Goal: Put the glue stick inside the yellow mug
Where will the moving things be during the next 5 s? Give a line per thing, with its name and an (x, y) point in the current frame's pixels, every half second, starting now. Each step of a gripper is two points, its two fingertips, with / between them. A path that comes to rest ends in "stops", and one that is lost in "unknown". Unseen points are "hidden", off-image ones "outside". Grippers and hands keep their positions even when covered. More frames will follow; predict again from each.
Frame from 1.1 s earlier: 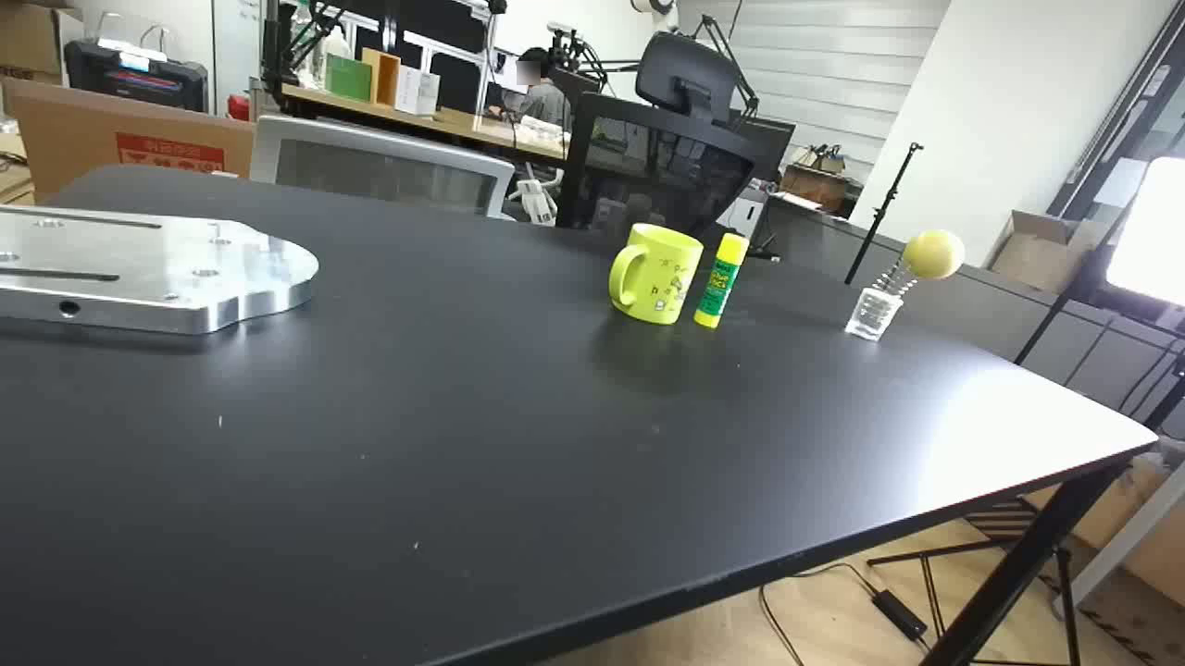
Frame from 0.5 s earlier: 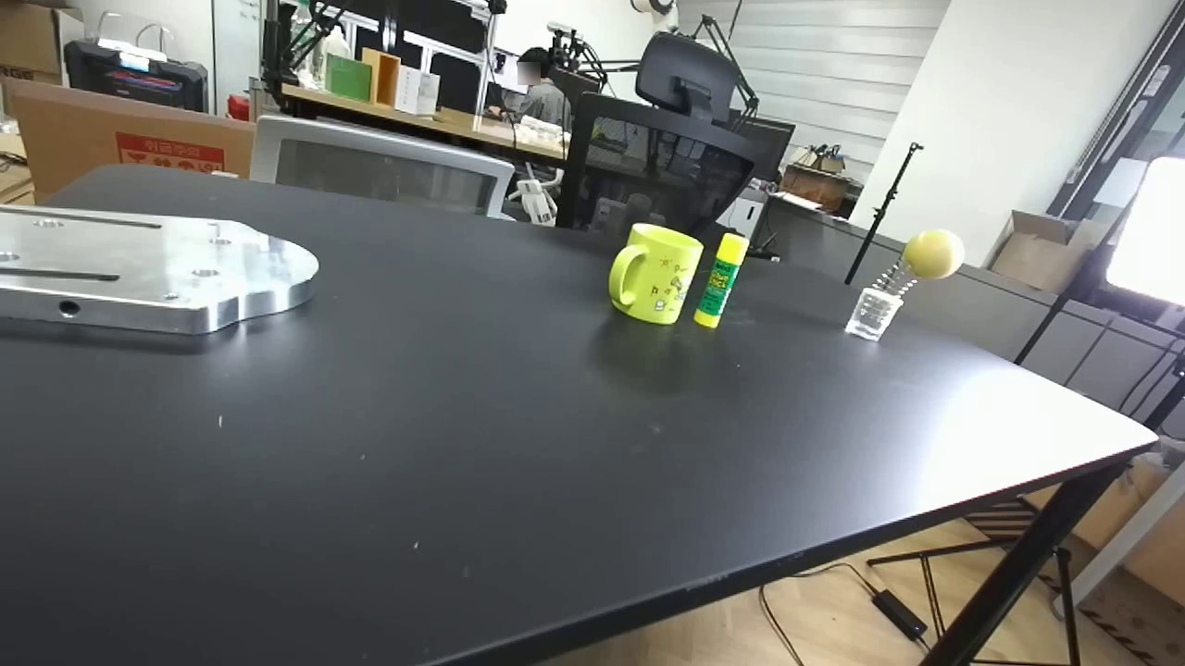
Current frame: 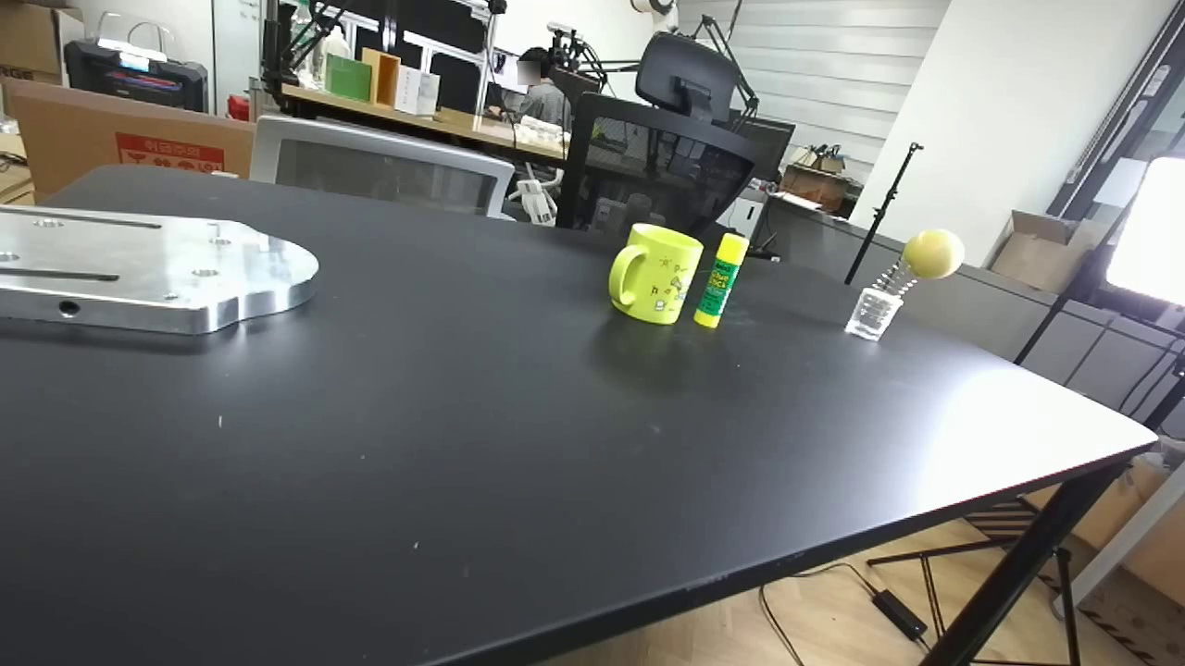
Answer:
gripper: outside (1167, 86)/outside (1114, 97)/outside (1103, 96)/outside (1083, 100)/(1163, 88) (944, 115)/(991, 120) (843, 147)/(886, 154) (787, 160)/(834, 171) (767, 164)/(814, 177) (761, 179)/(807, 195) (745, 201)/(791, 221)

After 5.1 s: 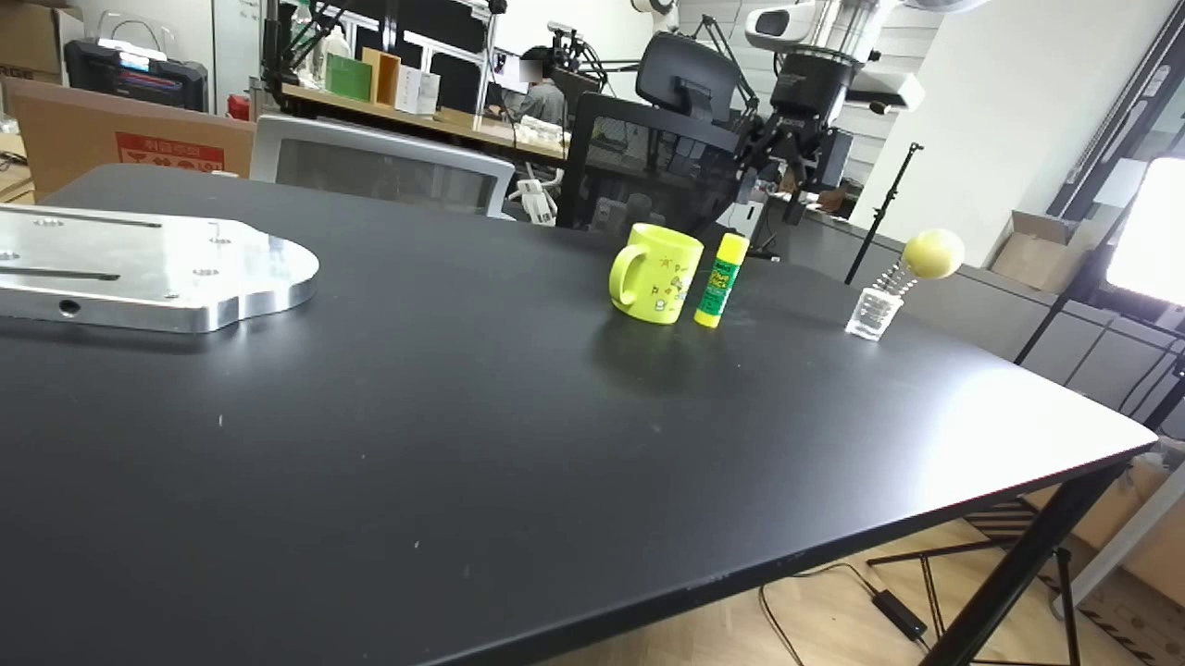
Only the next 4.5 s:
green and yellow glue stick: (720, 279) (720, 279) (719, 279) (719, 278) (717, 244) (725, 179) (710, 159) (686, 170) (680, 209) (674, 242)
gripper: (740, 204)/(786, 224) (718, 213)/(762, 234) (698, 225)/(741, 246) (695, 250)/(730, 267) (707, 236)/(723, 244) (726, 151)/(743, 156) (699, 121)/(717, 127) (680, 144)/(699, 149) (672, 185)/(691, 192) (670, 210)/(697, 220)

